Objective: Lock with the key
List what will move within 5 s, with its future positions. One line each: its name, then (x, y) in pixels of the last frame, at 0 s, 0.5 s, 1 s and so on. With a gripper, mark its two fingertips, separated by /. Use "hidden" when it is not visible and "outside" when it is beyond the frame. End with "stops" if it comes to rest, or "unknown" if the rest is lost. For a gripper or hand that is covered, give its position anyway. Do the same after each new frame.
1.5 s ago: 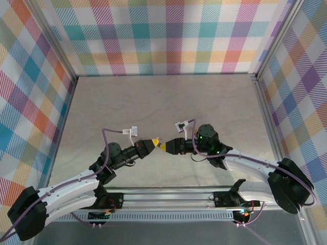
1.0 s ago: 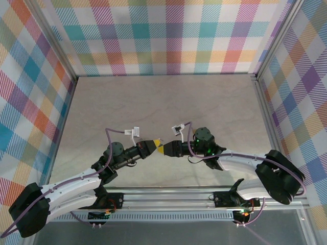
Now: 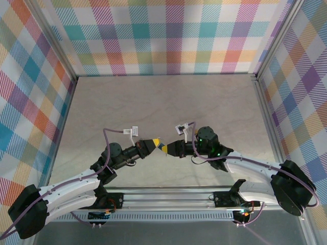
blue padlock: (160, 144) (160, 143) (160, 143) (165, 145) (169, 148) stops
robot's left gripper: (159, 141)/(159, 141) (159, 140)/(159, 140) (159, 140)/(159, 140) (156, 135)/(163, 137) (154, 137)/(168, 135) (164, 140)/(173, 136) (165, 145)/(173, 140) (168, 145)/(173, 142) (167, 146)/(171, 143) (166, 144)/(168, 143) (163, 145)/(169, 142)
robot's right gripper: (162, 149)/(163, 149) (162, 148)/(163, 147) (164, 147)/(164, 147) (168, 150)/(168, 150) (172, 152)/(172, 152) stops

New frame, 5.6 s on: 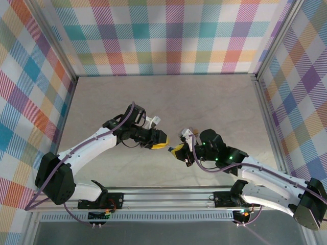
blue padlock: (170, 148) (168, 149) (168, 150) (167, 151) (166, 152) (164, 154) stops
robot's left gripper: (165, 145)/(168, 143) (164, 147)/(167, 146) (159, 145)/(165, 142) (162, 144)/(164, 142) (160, 150)/(162, 149) (160, 150)/(162, 149) (160, 152)/(162, 151) (160, 154)/(161, 153) (159, 154)/(160, 154) stops
robot's right gripper: (173, 151)/(173, 151) (173, 152)/(173, 152) (172, 152)/(172, 152) (170, 153)/(171, 152) (170, 155)/(170, 155) (168, 157)/(168, 157) (168, 156)/(168, 156) (168, 156)/(168, 156) (168, 158)/(168, 157) stops

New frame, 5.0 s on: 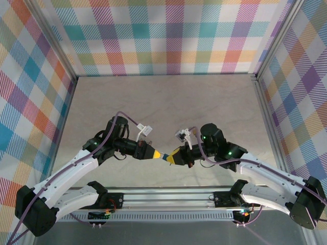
blue padlock: (163, 156) (162, 157) (162, 157) (162, 156) (163, 155) (164, 153) (164, 152) (163, 151) (163, 151) stops
small silver keys: (171, 162) (170, 163) (169, 162) (170, 160) (170, 158) (171, 157) stops
robot's right gripper: (168, 159)/(168, 159) (167, 160)/(167, 160) (166, 159)/(166, 159) (166, 159)/(166, 158) (174, 153)/(175, 148) (172, 155)/(173, 152) (171, 154)/(171, 151) (171, 155)/(171, 154) (171, 155)/(171, 153) (171, 153)/(171, 153) (174, 153)/(174, 153)

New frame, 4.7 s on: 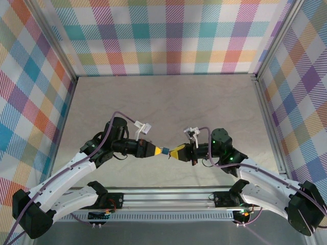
blue padlock: (163, 151) (161, 147) (162, 144) (162, 141) (163, 138) stops
small silver keys: (170, 155) (174, 155) (172, 152) (171, 149) (169, 146) (169, 144) stops
robot's left gripper: (160, 152)/(160, 152) (158, 148)/(158, 148) (158, 148)/(158, 148) (161, 140)/(161, 140) (162, 138)/(162, 138) (154, 134)/(161, 134) (151, 122)/(163, 122) (162, 123)/(174, 123) (171, 129)/(184, 127) (161, 127)/(173, 125) (148, 126)/(160, 124)
robot's right gripper: (172, 153)/(172, 153) (177, 155)/(177, 155) (177, 154)/(177, 154) (175, 151)/(175, 151) (171, 146)/(171, 146) (171, 142)/(171, 142) (168, 139)/(173, 140) (185, 128)/(200, 129) (198, 130)/(212, 134) (191, 130)/(203, 132) (193, 131)/(202, 130)

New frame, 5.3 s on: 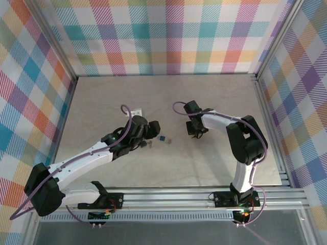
brass padlock with keys: (194, 132) (194, 132) (194, 132) (194, 133) (195, 134) (194, 138) (193, 141) (190, 141) (187, 138) (186, 138) (184, 143)
robot's left gripper: (143, 127)/(156, 124) (141, 125)/(154, 123) (139, 126)/(153, 124) (138, 128)/(152, 126) (137, 128)/(151, 126) (139, 129)/(153, 127) (141, 129)/(155, 127) (146, 132)/(159, 129) (158, 136)/(168, 132) (169, 137)/(176, 132) (176, 136)/(181, 132)
robot's right gripper: (193, 131)/(200, 130) (193, 132)/(199, 130) (193, 132)/(198, 131) (194, 133)/(198, 133) (194, 133)/(197, 133) (192, 138)/(195, 138) (191, 141)/(193, 141) (189, 142)/(191, 142) (187, 140)/(189, 140) (186, 139)/(187, 139) (184, 140)/(186, 140)

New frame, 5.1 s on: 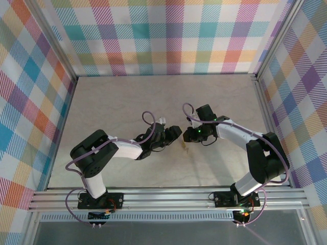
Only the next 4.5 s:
brass padlock with keys: (183, 144) (183, 147) (182, 150) (182, 150) (182, 150) (182, 150) (186, 148) (175, 142) (175, 144) (174, 145)
robot's left gripper: (178, 134)/(182, 131) (173, 136)/(178, 132) (167, 133)/(173, 130) (159, 132)/(165, 128) (153, 131)/(160, 128) (152, 134)/(159, 131) (155, 136)/(162, 132) (163, 134)/(170, 131) (159, 129)/(166, 126) (151, 132)/(158, 129)
robot's right gripper: (184, 140)/(185, 140) (183, 142)/(187, 142) (181, 149)/(192, 150) (181, 149)/(191, 150) (181, 148)/(186, 148) (183, 148)/(185, 148) (186, 144)/(189, 143) (185, 145)/(185, 145) (173, 143)/(183, 142) (172, 144)/(182, 143)

